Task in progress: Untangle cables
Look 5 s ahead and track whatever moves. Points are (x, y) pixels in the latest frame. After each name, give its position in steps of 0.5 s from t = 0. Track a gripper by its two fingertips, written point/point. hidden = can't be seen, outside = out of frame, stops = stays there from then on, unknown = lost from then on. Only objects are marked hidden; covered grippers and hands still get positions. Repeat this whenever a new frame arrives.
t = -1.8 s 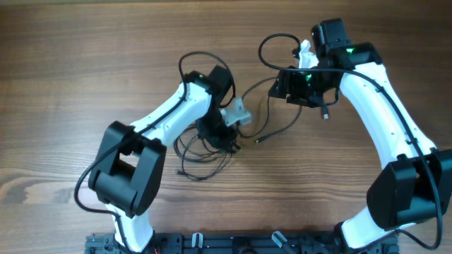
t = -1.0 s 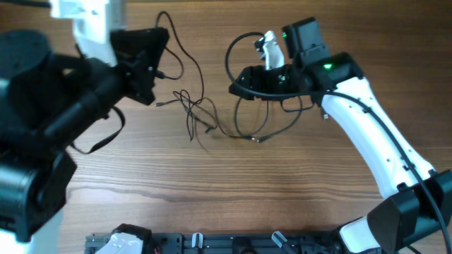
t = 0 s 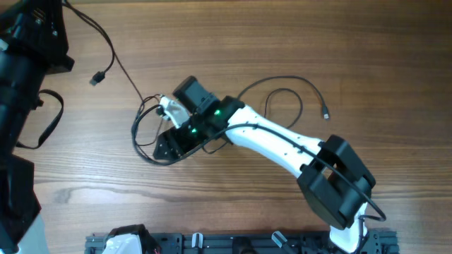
long black cable: (119, 65) (107, 74) (92, 69) (141, 42) (169, 41) (155, 107) (161, 117) (160, 117) (141, 108) (84, 79) (64, 99)
thin black cable: (157, 123) (152, 123) (189, 127) (288, 88) (351, 83) (295, 74) (282, 90) stops
robot's left gripper: outside outside outside outside outside (33, 52)/(34, 51) (172, 65)/(192, 70) (254, 88)/(267, 98) (232, 81)/(232, 81) outside outside
robot's right gripper: (155, 156)/(171, 146) (133, 163)/(150, 152) (187, 143)/(188, 143) (297, 99)/(297, 99) (349, 96)/(349, 96) (290, 93)/(290, 93) (283, 87)/(283, 87) (283, 86)/(283, 86) (287, 85)/(287, 85) (288, 86)/(289, 86) (289, 89)/(289, 89)

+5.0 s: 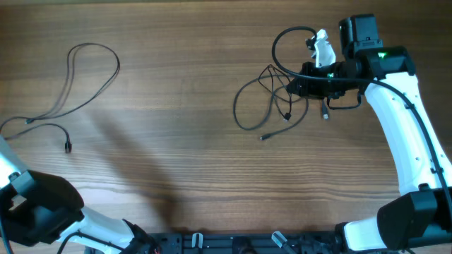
thin black cable: (281, 89) (260, 85) (286, 81) (284, 69) (283, 69) (283, 67) (286, 68) (288, 71) (287, 70) (287, 75) (288, 88)
robot's left gripper: outside (141, 44)/(168, 34) (212, 65)/(235, 70) (261, 68)/(275, 82) (268, 63)/(268, 63) (236, 50)/(249, 55) (283, 55)/(289, 64) (275, 51)/(276, 52) (285, 57)/(284, 65) (294, 60)/(293, 70) (297, 64)/(297, 64)
robot's right gripper: (289, 89)/(289, 89) (266, 72)/(266, 72) (315, 51)/(315, 51) (326, 32)/(326, 32) (326, 32)/(326, 32) (328, 26)/(328, 26) (342, 15)/(342, 15) (340, 18)/(339, 18) (340, 11)/(340, 11) (336, 6)/(336, 6) (328, 9)/(325, 10)

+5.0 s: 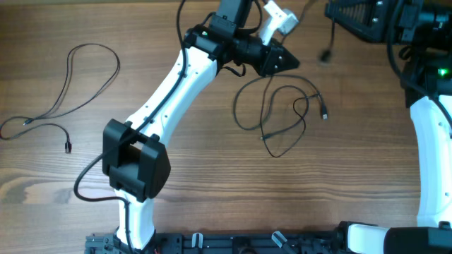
thick black cable: (277, 104) (277, 104) (277, 104) (277, 104) (277, 104) (277, 104) (275, 105) (248, 105) (125, 96) (68, 95) (62, 97)
thin black cable: (288, 88) (254, 67) (106, 56) (93, 89) (83, 104) (83, 104) (83, 104) (83, 104) (79, 104) stops
robot's left gripper: (297, 64)/(297, 64) (221, 43)/(221, 43) outside (35, 27)/(63, 2) (174, 59)/(203, 63) (257, 103)/(273, 117) (260, 111)/(269, 118) (239, 118)/(239, 118) (20, 11)/(21, 11) (47, 42)/(80, 22) (103, 83)/(140, 68)
robot's right gripper: (328, 9)/(325, 10) (320, 11)/(310, 32) (311, 62)/(331, 81) (312, 72)/(335, 88) (324, 76)/(350, 92) (332, 77)/(358, 94) (331, 79)/(358, 96) (331, 79)/(358, 96) (331, 80)/(357, 96) (327, 83)/(351, 97) (327, 123)/(368, 122)

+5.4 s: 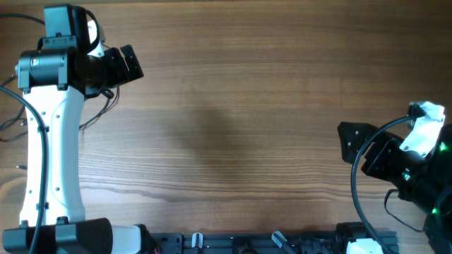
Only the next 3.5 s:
robot's left gripper: (103, 83)/(140, 68) (102, 83)/(139, 68) (102, 83)/(139, 68) (102, 83)/(139, 68) (85, 76)/(128, 67) (130, 131)/(165, 133) (135, 135)/(169, 138) (135, 135)/(169, 138)
robot's right gripper: (341, 125)/(379, 138) (331, 104)/(374, 96) (312, 134)/(345, 128) stops

